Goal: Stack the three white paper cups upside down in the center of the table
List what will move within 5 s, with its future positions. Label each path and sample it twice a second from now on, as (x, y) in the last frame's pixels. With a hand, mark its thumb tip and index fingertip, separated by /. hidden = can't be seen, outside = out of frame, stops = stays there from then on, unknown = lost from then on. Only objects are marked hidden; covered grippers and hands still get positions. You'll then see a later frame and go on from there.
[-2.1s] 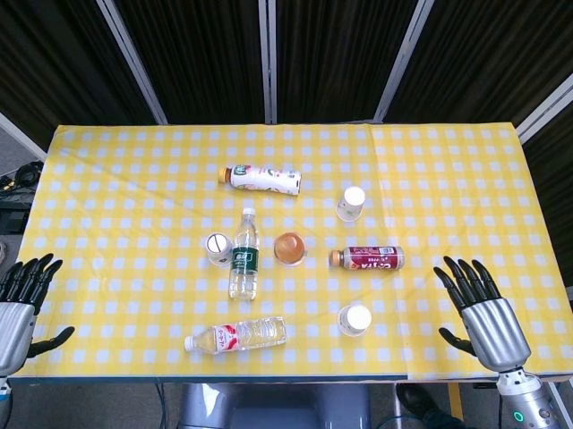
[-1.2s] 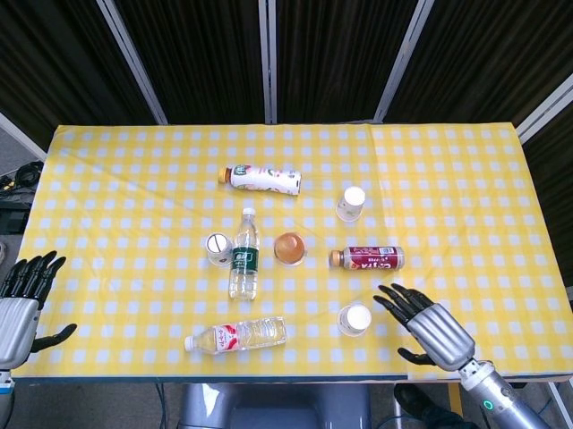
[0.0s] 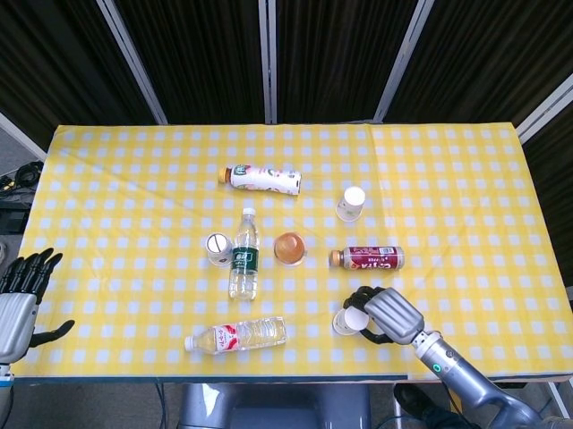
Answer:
white paper cup: (351, 320) (321, 290) (291, 278) (284, 276) stops
white paper cup: (351, 204) (351, 204) (351, 204) (351, 204) hidden (351, 204) (350, 204) (348, 203) (325, 209) (295, 260) (277, 275)
left robot hand: (73, 322)/(62, 255) (73, 321)/(60, 254) (72, 320)/(58, 252) (71, 319)/(58, 251) (72, 317)/(59, 249) (67, 310)/(51, 243) (66, 309)/(51, 242) (68, 309)/(54, 244) (73, 313)/(61, 247) stops
right robot hand: (362, 330)/(345, 306) (331, 298)/(315, 276) (300, 288)/(283, 265) (303, 291)/(273, 241) (337, 243)/(319, 186) (356, 208)/(348, 158) (350, 209)/(343, 173) (348, 207)/(343, 184) (328, 215)/(319, 194) (303, 270)/(286, 248) (279, 283)/(262, 264)

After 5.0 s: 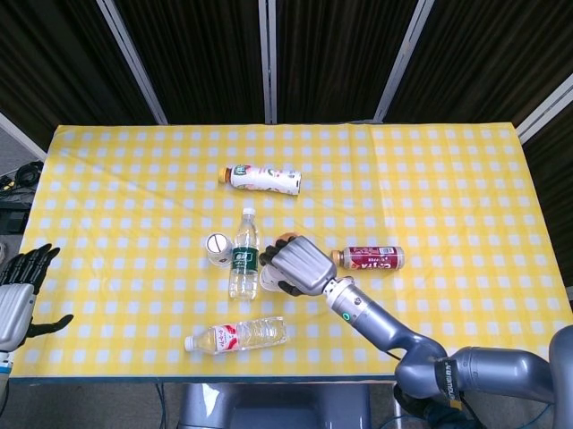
white paper cup with black line: (219, 249) (219, 249) (219, 249) (219, 249) (219, 249) (219, 249) (219, 249) (220, 245) (233, 245) (276, 266) (279, 268)
left robot hand: (73, 316)/(59, 248) (73, 315)/(60, 248) (73, 315)/(61, 248) (77, 305)/(66, 239) (142, 279)/(156, 216) (212, 271)/(235, 229) (217, 262)/(232, 234) (216, 255)/(228, 231) (227, 255)/(239, 230) (268, 275)/(285, 251) (272, 277)/(289, 254)
right robot hand: (279, 283)/(262, 264) (282, 280)/(265, 260) (293, 291)/(259, 252) (346, 282)/(310, 231) (428, 304)/(412, 244) (439, 309)/(431, 248) (441, 306)/(434, 246) (441, 305)/(434, 245) (443, 305)/(438, 244) (448, 303)/(445, 241) (448, 301)/(447, 240)

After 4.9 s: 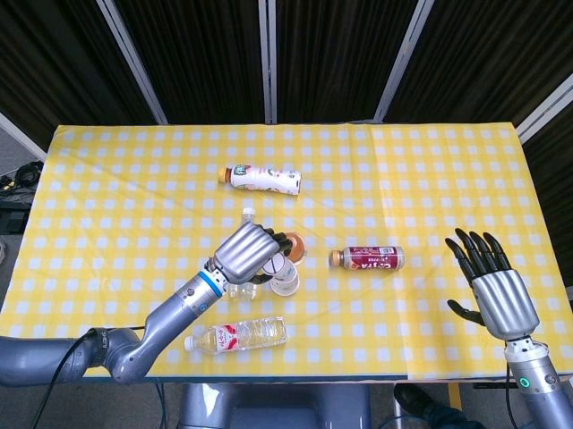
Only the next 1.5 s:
white paper cup with black line: (278, 267) (281, 271) (285, 278) (285, 278)
left robot hand: (271, 276)/(288, 253) (274, 281)/(291, 256) (271, 284)/(311, 235) (228, 261)/(250, 202)

